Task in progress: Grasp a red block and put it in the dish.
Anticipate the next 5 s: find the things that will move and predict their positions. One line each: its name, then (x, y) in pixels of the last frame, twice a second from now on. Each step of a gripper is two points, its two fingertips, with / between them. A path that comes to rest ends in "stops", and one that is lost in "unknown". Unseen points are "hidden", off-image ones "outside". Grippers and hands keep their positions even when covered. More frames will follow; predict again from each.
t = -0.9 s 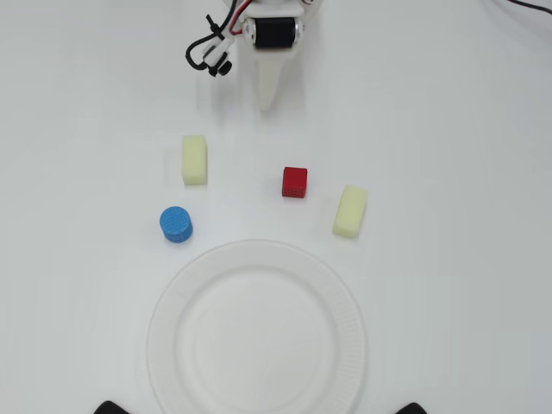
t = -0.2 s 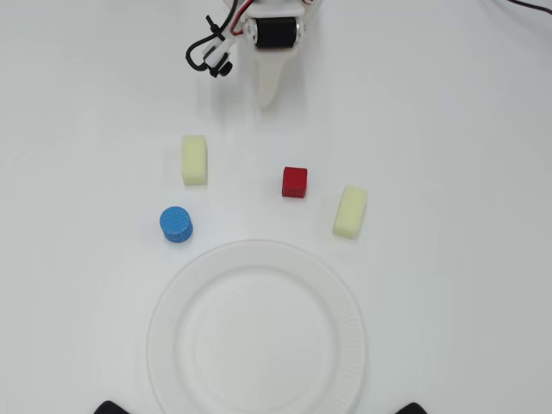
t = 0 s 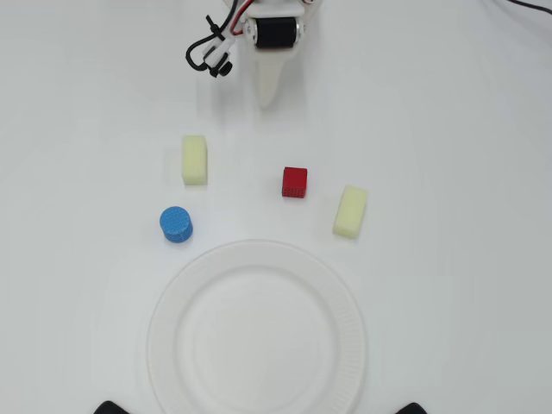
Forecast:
red block: (294, 182) (294, 182) (294, 182) (294, 182) (294, 182) (291, 175) (273, 164) (253, 155) (237, 235) (244, 280) (250, 282)
white robot gripper: (264, 107)/(263, 104) (273, 107)/(272, 103) (282, 112)/(279, 108) (294, 154)/(286, 136) (306, 196)/(293, 164) (299, 189)/(289, 165) (280, 177)/(272, 155) (262, 163)/(249, 146) (245, 246)/(233, 224) (251, 281)/(241, 256) (255, 221)/(243, 199)

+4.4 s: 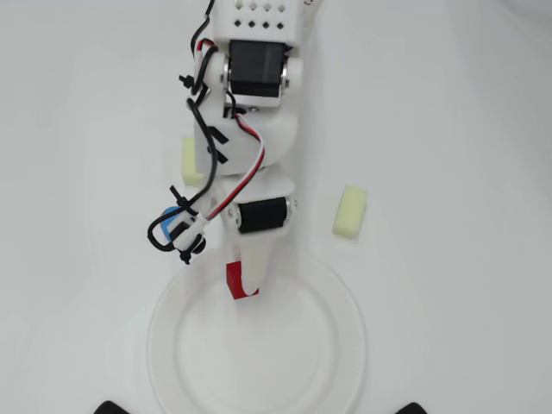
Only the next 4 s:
red block: (242, 279) (248, 281) (254, 283) (260, 285) stops
white robot gripper: (250, 293)/(241, 267) (254, 233)/(242, 210) (258, 173)/(244, 154) (262, 113)/(246, 97) (265, 126)/(256, 104) (260, 129)/(256, 105) (257, 114)/(256, 105) (256, 107)/(255, 104) (256, 107)/(255, 104)

